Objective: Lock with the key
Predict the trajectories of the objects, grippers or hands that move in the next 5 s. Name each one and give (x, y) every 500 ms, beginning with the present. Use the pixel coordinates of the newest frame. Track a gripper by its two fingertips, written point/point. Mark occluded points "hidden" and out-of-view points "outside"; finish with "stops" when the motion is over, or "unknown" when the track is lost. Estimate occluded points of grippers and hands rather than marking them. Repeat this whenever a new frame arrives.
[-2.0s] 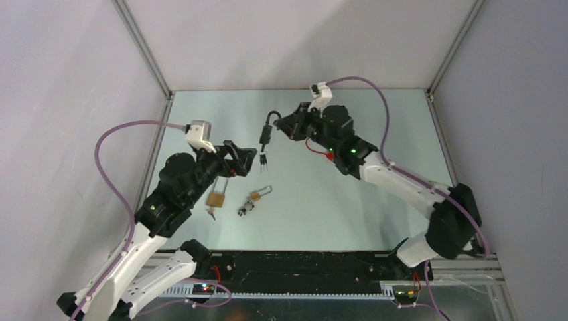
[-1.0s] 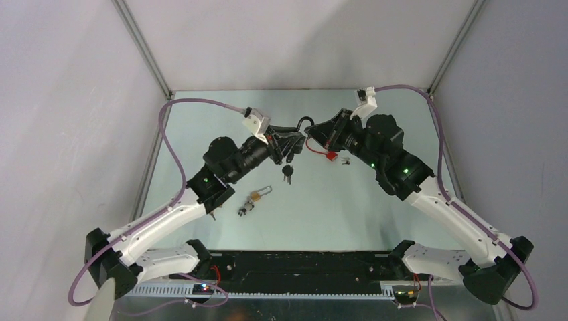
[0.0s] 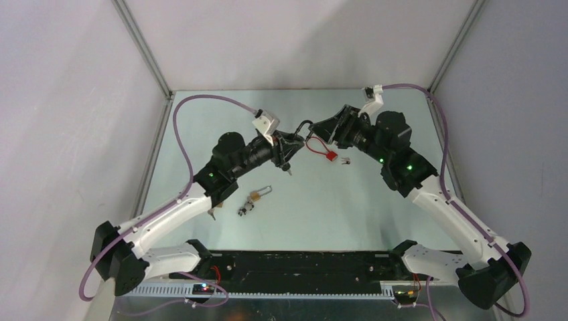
black padlock: (297, 140) (296, 158) (296, 166) (296, 167) (299, 161) (302, 151) (306, 144) (307, 142) (307, 144) (305, 150) (299, 154)
black-headed keys: (286, 166) (276, 180) (273, 187) (275, 187) (278, 182) hidden hidden (284, 165) (282, 167) (278, 170) (275, 172)
robot's left gripper: (298, 137)/(303, 142) (297, 163)/(300, 168) (297, 168)/(300, 173) (297, 168)/(299, 174) (302, 158)/(304, 174) (305, 146)/(307, 162) (310, 140)/(311, 156) (311, 143)/(311, 150) (306, 144)/(307, 149) (304, 152)/(304, 156) (302, 156)/(302, 159)
robot's right gripper: (311, 125)/(321, 127) (318, 137)/(329, 130) (310, 157)/(317, 151) (309, 161)/(309, 161) (312, 155)/(312, 155) (317, 143)/(317, 143) (322, 135)/(322, 135) (325, 130)/(325, 130) (330, 134)/(334, 128) (325, 148)/(328, 141) (314, 149)/(314, 149)

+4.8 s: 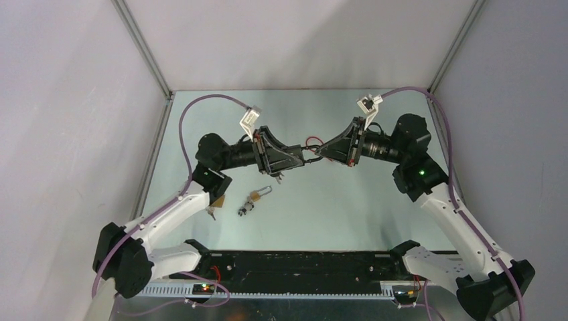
black padlock: (302, 155) (293, 150) (288, 143) (286, 140) (288, 140) (291, 138) (296, 129) (301, 120) (305, 129) (302, 145) (296, 150)
black-headed keys: (277, 173) (270, 169) (269, 161) (269, 157) (273, 157) (280, 155) (285, 147) (290, 139) (290, 146) (284, 160) (277, 165)
robot's left gripper: (303, 157)/(303, 160) (297, 151)/(296, 154) (292, 137)/(293, 140) (289, 139)/(292, 141) (291, 136)/(295, 137) (295, 140)/(300, 142) (299, 133)/(304, 135) (310, 120)/(315, 123) (312, 126)/(315, 131) (302, 144)/(305, 146) (299, 150)/(301, 152)
robot's right gripper: (316, 150)/(316, 150) (305, 146)/(305, 146) (296, 136)/(296, 136) (293, 139)/(293, 139) (294, 135)/(294, 135) (299, 138)/(299, 138) (302, 130)/(302, 130) (311, 116)/(311, 116) (317, 124)/(317, 124) (316, 148)/(325, 144) (313, 140)/(317, 139)

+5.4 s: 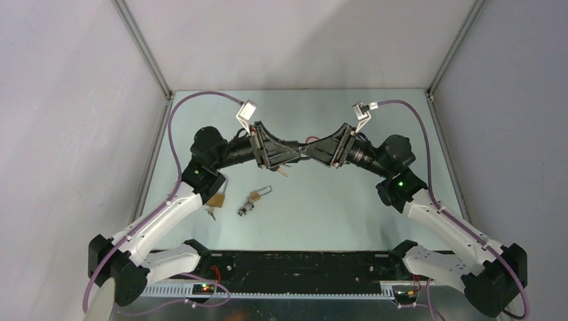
black padlock: (294, 152) (295, 158) (305, 174) (306, 176) (306, 177) (296, 159) (280, 132) (273, 129) (273, 131) (271, 134) (272, 138)
black-headed keys: (276, 167) (275, 173) (278, 183) (284, 188) (290, 194) (286, 181) (276, 162) (273, 161) (274, 164) (277, 166) (282, 169)
robot's left gripper: (299, 150)/(300, 153) (295, 146)/(296, 159) (293, 154)/(292, 170) (307, 178)/(303, 188) (309, 186)/(307, 190) (306, 155)/(308, 158) (283, 128)/(285, 132) (278, 125)/(278, 130) (280, 129)/(280, 134) (276, 131)/(276, 137) (279, 136)/(280, 140)
robot's right gripper: (301, 148)/(302, 146) (303, 150)/(303, 150) (312, 166)/(312, 166) (308, 177)/(308, 177) (307, 177)/(307, 177) (312, 156)/(324, 143) (290, 160)/(298, 146) (278, 153)/(280, 142) (271, 155)/(271, 146) (271, 156)/(271, 156) (275, 162)/(275, 162)

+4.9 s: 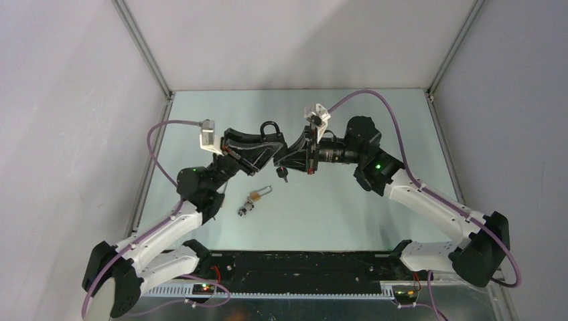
black padlock: (272, 139) (266, 130) (262, 126) (273, 151) (274, 155) (276, 159) (276, 159) hidden hidden (276, 159) (276, 159)
black-headed keys: (281, 169) (290, 167) (297, 165) (290, 157) (287, 161) stops
robot's left gripper: (279, 135)/(280, 140) (249, 124)/(250, 130) (269, 123)/(271, 124) (275, 153)/(279, 152) (274, 157)/(280, 154) (265, 149)/(281, 143) (230, 138)/(250, 129) (207, 154)/(228, 146) (204, 159)/(226, 152) (214, 162)/(236, 156) (213, 161)/(235, 155)
robot's right gripper: (275, 162)/(275, 162) (287, 192)/(287, 192) (293, 156)/(293, 156) (288, 149)/(288, 149) (285, 149)/(287, 149) (285, 147)/(296, 151) (280, 156)/(295, 155) (257, 184)/(272, 182) (257, 187)/(270, 183) (278, 200)/(289, 193) (259, 204)/(272, 195)

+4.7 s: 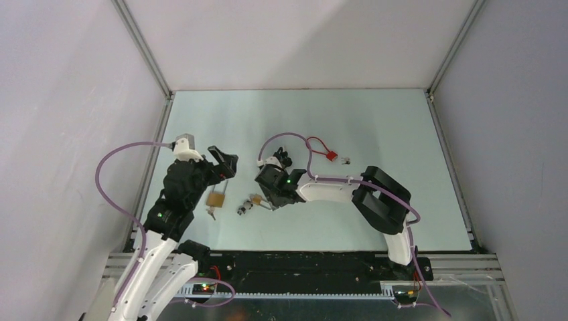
small brass padlock: (261, 202) (260, 201) (259, 200) (268, 197) (279, 194) (289, 188) hidden hidden hidden hidden (291, 176)
key with small charm: (245, 207) (244, 206) (242, 205) (251, 199) (262, 192) (275, 187) (276, 191) hidden hidden (272, 200) (274, 189)
robot's left gripper: (213, 162)/(235, 156) (214, 160)/(235, 155) (212, 155)/(234, 151) (210, 155)/(232, 150) (211, 155)/(233, 150) (241, 155)/(259, 153) (276, 169)/(287, 173) (282, 181)/(288, 188) (286, 188)/(288, 192) (290, 192)/(290, 192) (288, 180)/(288, 180)
robot's right gripper: (275, 203)/(287, 196) (257, 204)/(269, 195) (258, 202)/(265, 192) (254, 201)/(257, 195) (274, 198)/(277, 193) (289, 184)/(292, 179) (286, 192)/(288, 185) (289, 192)/(291, 185) (289, 193)/(291, 186) (287, 195)/(289, 188) (305, 186)/(319, 166)

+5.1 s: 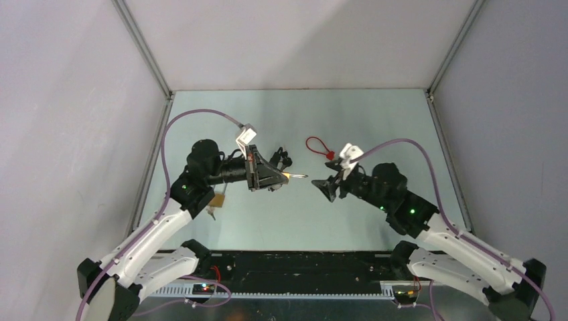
robot's left gripper: (288, 178)/(288, 178) (286, 181)/(286, 181) (284, 186)/(284, 186) (284, 186)/(284, 186) (276, 167)/(283, 188) (271, 154)/(282, 175) (291, 176)/(292, 186) (291, 175)/(291, 190) (293, 184)/(292, 187) (291, 184)/(291, 185) (288, 179)/(288, 179)
robot's right gripper: (312, 181)/(323, 165) (305, 188)/(310, 171) (298, 189)/(299, 180) (298, 188)/(298, 188) (303, 180)/(303, 180) (304, 184)/(304, 184) (305, 187)/(305, 187) (306, 190)/(306, 190) (306, 191)/(306, 191) (305, 193)/(307, 185) (306, 189)/(310, 167)

